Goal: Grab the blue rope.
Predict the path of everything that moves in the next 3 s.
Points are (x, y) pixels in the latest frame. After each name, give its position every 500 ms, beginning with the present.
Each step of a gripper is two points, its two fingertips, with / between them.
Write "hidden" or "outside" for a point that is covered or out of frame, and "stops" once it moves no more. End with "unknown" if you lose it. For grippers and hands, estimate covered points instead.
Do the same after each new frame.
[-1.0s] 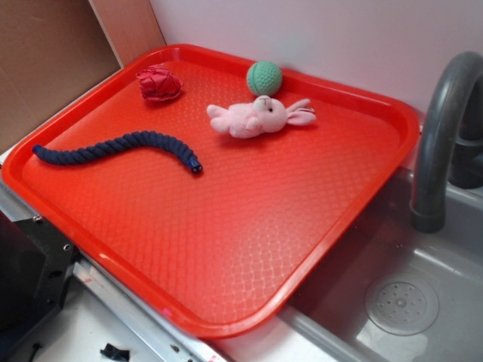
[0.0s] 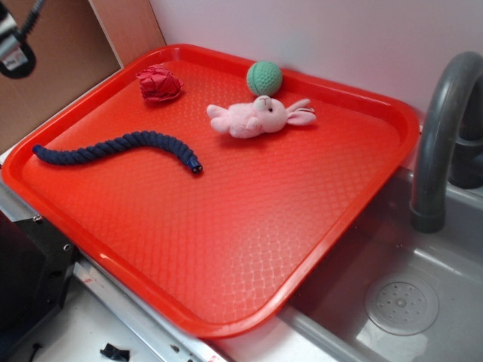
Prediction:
blue rope: (118, 147) (118, 147) (118, 147) (118, 147) (117, 147) (114, 133) (107, 97)
robot's right gripper: (15, 29)/(34, 55) (60, 51)/(69, 84) (103, 87)/(107, 120) (135, 130)/(135, 163) (140, 134)/(140, 157) (131, 137)/(130, 151) (89, 87)/(96, 97)

